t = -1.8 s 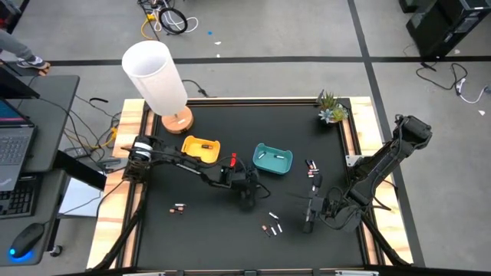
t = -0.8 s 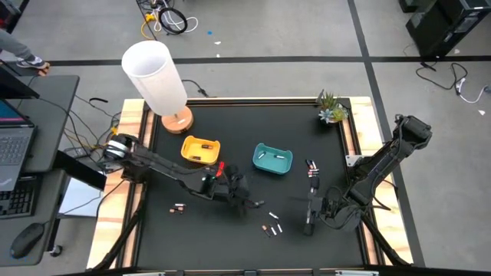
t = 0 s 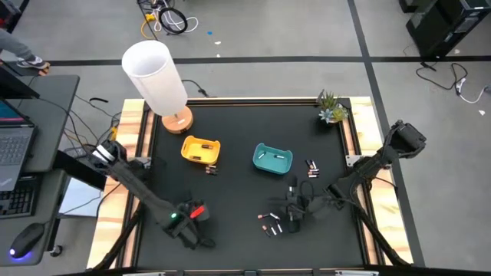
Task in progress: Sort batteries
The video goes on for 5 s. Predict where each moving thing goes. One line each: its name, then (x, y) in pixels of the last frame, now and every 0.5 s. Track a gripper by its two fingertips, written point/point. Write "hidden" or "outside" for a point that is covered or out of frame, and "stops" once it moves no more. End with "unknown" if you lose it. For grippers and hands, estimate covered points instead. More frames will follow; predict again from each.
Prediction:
black and copper battery: (263, 216) (262, 214) (262, 212) (260, 206) (257, 200) (255, 193) (253, 185) (251, 178) (248, 171) (246, 164) (244, 158)
black and copper battery: hidden (180, 205) (180, 205) (184, 191) (189, 178) (193, 166) (195, 162) hidden hidden hidden hidden
black and copper battery: hidden (178, 209) (178, 209) (182, 195) (186, 181) (189, 169) (190, 164) hidden hidden hidden hidden
left gripper: (209, 241)/(203, 245) (179, 232)/(170, 240) (177, 224)/(169, 233) (183, 218)/(175, 228) (188, 212)/(181, 222) (192, 206)/(185, 217) (196, 199)/(190, 210) (203, 187)/(198, 200) (210, 176)/(207, 189) (212, 173)/(209, 188) (211, 170)/(209, 183)

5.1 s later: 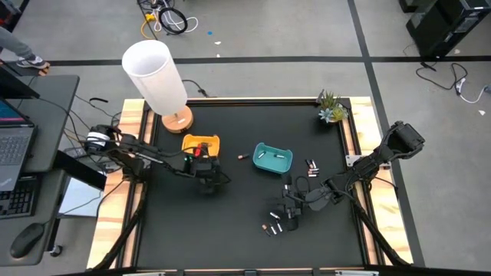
black and copper battery: (243, 156) (242, 150) (239, 145) (238, 139) (236, 135) (235, 130) hidden hidden hidden hidden hidden
left gripper: (210, 169)/(209, 182) (209, 169)/(207, 181) (211, 169)/(209, 178) (214, 161)/(212, 168) (216, 142)/(216, 151) (225, 134)/(225, 145) (232, 124)/(234, 138) (234, 120)/(237, 133) (232, 121)/(235, 131) stops
right gripper: (265, 199)/(266, 205) (265, 199)/(266, 205) (267, 200)/(268, 206) (267, 201)/(269, 206) (266, 191)/(267, 197) (266, 162)/(266, 168) (265, 141)/(265, 146) (265, 140)/(265, 145) (265, 146)/(265, 151) (265, 150)/(265, 154) (265, 150)/(265, 155)

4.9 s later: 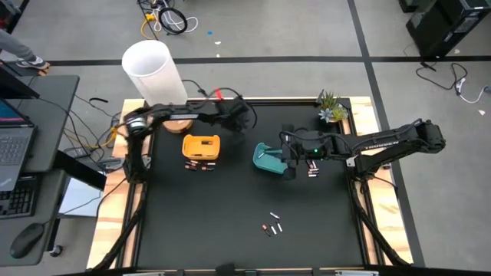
black and copper battery: (308, 164) (308, 164) (308, 164) (308, 164) hidden hidden hidden hidden hidden hidden (230, 162)
left gripper: (235, 121)/(236, 126) (219, 138)/(219, 143) (227, 154)/(227, 158) (233, 167)/(232, 171) (233, 173)/(232, 176) (231, 178)/(230, 182) (227, 181)/(224, 189) (222, 184)/(219, 196) (222, 178)/(220, 191) (226, 166)/(225, 179) (228, 160)/(228, 171)
right gripper: (265, 150)/(265, 155) (268, 151)/(268, 156) (282, 149)/(283, 157) (295, 149)/(297, 160) (302, 155)/(304, 164) (305, 159)/(307, 166) (304, 158)/(305, 164) (302, 156)/(303, 162) (282, 157)/(282, 162) (249, 158)/(249, 163) (228, 160)/(228, 165)

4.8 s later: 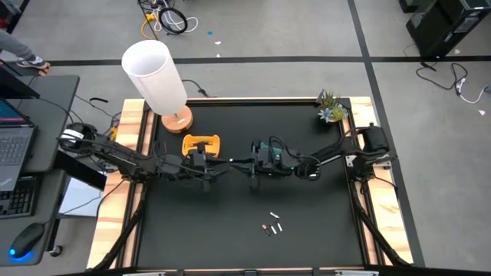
black and copper battery: (231, 161) (228, 162) (222, 163) (210, 160) (200, 149) (200, 146) stops
left gripper: (229, 159)/(228, 172) (228, 161)/(227, 169) (225, 162)/(224, 167) (213, 159)/(213, 163) (201, 146)/(203, 151) (199, 144)/(201, 152) (194, 146)/(197, 158) (186, 149)/(189, 162) (185, 150)/(187, 161) (188, 147)/(189, 158) (189, 144)/(190, 151)
right gripper: (229, 159)/(229, 164) (226, 161)/(226, 165) (227, 160)/(227, 167) (249, 155)/(247, 171) (259, 173)/(255, 189) (259, 176)/(255, 191) (262, 179)/(258, 193) (265, 179)/(261, 194) (265, 181)/(261, 192) (265, 189)/(265, 198) (265, 195)/(266, 204)

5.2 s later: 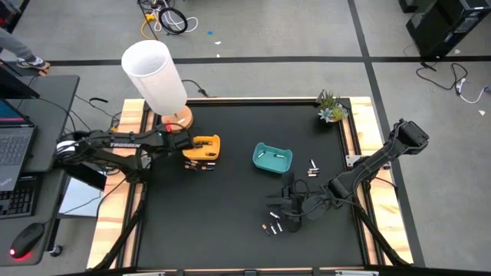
left gripper: (189, 143)/(191, 149) (192, 141)/(194, 145) (194, 139)/(196, 144) (196, 139)/(197, 143) (196, 140)/(198, 144) (196, 141)/(198, 146) (202, 144)/(202, 151) (208, 147)/(207, 157) (218, 155)/(215, 168) (231, 166)/(226, 185) (236, 155)/(233, 176)
right gripper: (265, 196)/(266, 205) (265, 196)/(266, 206) (264, 197)/(266, 206) (264, 197)/(265, 206) (264, 197)/(265, 206) (264, 197)/(265, 206) (261, 186)/(262, 195) (258, 175)/(258, 185) (261, 180)/(261, 190) (268, 195)/(269, 207) (272, 207)/(276, 218)

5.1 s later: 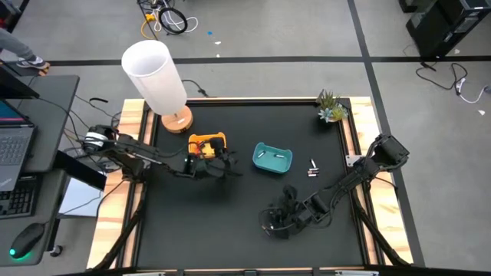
slim white battery: (274, 215) (274, 215) (275, 212) hidden hidden hidden hidden (270, 158) stops
left gripper: (236, 152)/(234, 173) (235, 151)/(233, 172) (236, 151)/(234, 172) (237, 151)/(236, 172) (237, 161)/(234, 183) (230, 169)/(226, 190) (222, 178)/(217, 197) (214, 186)/(207, 204) (214, 181)/(206, 199) (215, 183)/(207, 201) (216, 192)/(207, 210)
right gripper: (272, 209)/(277, 220) (273, 213)/(276, 218) (273, 210)/(276, 215) (262, 181)/(263, 186) (265, 160)/(267, 165) (277, 163)/(279, 169) (289, 171)/(294, 179) (302, 179)/(308, 189) (304, 166)/(308, 177) (306, 158)/(309, 169) (310, 159)/(312, 169)

